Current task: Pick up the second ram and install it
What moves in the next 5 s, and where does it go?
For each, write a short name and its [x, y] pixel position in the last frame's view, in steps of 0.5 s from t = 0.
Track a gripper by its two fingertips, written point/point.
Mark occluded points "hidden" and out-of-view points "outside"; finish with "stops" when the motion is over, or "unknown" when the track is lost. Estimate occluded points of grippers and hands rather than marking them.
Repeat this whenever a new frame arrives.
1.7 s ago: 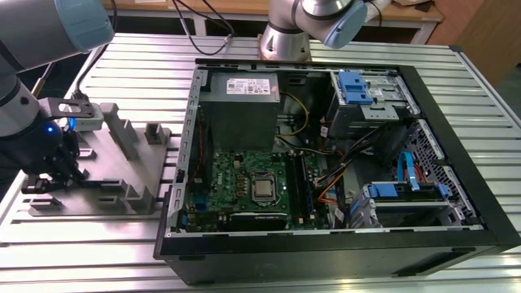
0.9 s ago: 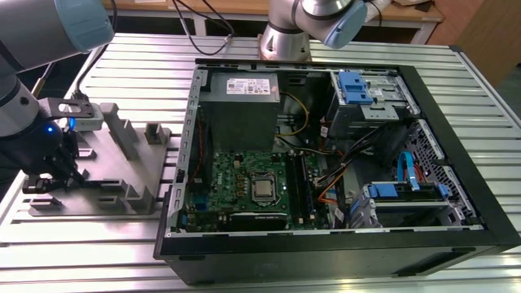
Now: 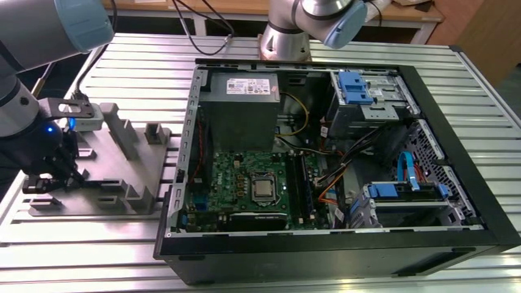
black RAM stick: [83, 185] [83, 185] [83, 185] [83, 185] [83, 185] [83, 184] [82, 184] [81, 183] [79, 181] [77, 179] [75, 176]
gripper: [81, 190]/[81, 190] [81, 190]/[81, 190] [81, 190]/[81, 190] [81, 190]/[81, 190] [81, 190]/[81, 190] [81, 190]/[81, 190] [81, 190]/[81, 190] [81, 190]/[81, 190] [80, 188]/[80, 188] [77, 186]/[77, 186] [73, 182]/[73, 182]

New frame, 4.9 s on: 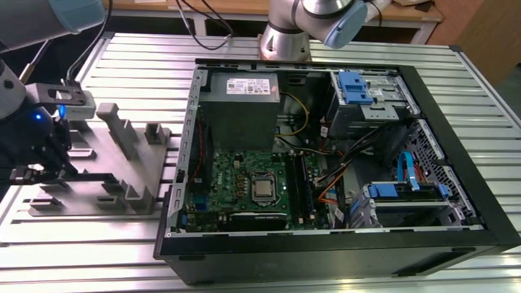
black RAM stick: [76, 177] [72, 172] [68, 168] [63, 163] [59, 158] [53, 152] [48, 146] [41, 139] [35, 132] [28, 124] [22, 117]
gripper: [74, 183]/[74, 183] [70, 179]/[70, 179] [65, 174]/[65, 174] [59, 169]/[59, 169] [55, 165]/[55, 165] [50, 161]/[50, 161] [43, 154]/[43, 154] [34, 146]/[34, 146] [26, 138]/[26, 138] [18, 131]/[18, 131] [11, 124]/[11, 124]

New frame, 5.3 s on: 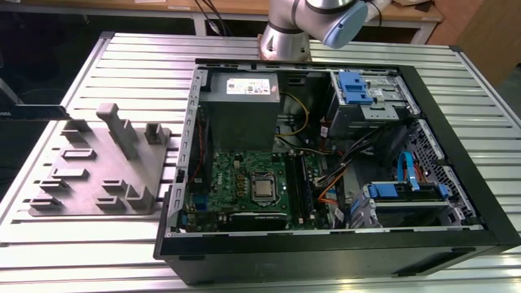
black RAM stick: [18, 112] [18, 112] [19, 112] [24, 112] [31, 112] [43, 112] [55, 112] [67, 113] [79, 113] [91, 113] [103, 113]
gripper: [7, 121]/[7, 121] [6, 120]/[6, 120] [7, 119]/[7, 119] [13, 120]/[13, 120] [21, 119]/[21, 119] [31, 119]/[31, 119] [47, 119]/[47, 119] [60, 119]/[60, 119] [73, 119]/[73, 119] [84, 119]/[84, 119] [97, 119]/[97, 119]

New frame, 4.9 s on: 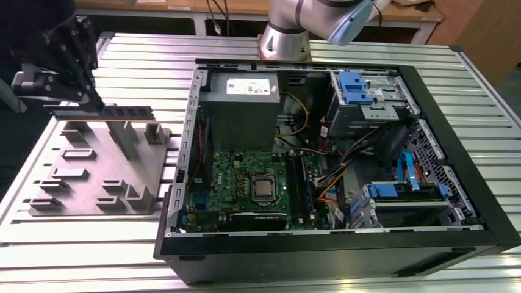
black RAM stick: [101, 113] [113, 114] [125, 114] [136, 114] [147, 114] [160, 115] [173, 115] [184, 115] [195, 116] [203, 116] [211, 117]
gripper: [95, 119]/[95, 119] [107, 119]/[107, 119] [119, 119]/[119, 119] [131, 119]/[131, 119] [143, 119]/[143, 119] [156, 119]/[156, 119] [169, 119]/[169, 119] [181, 119]/[181, 119] [191, 120]/[191, 120] [198, 120]/[198, 120] [205, 121]/[205, 121]

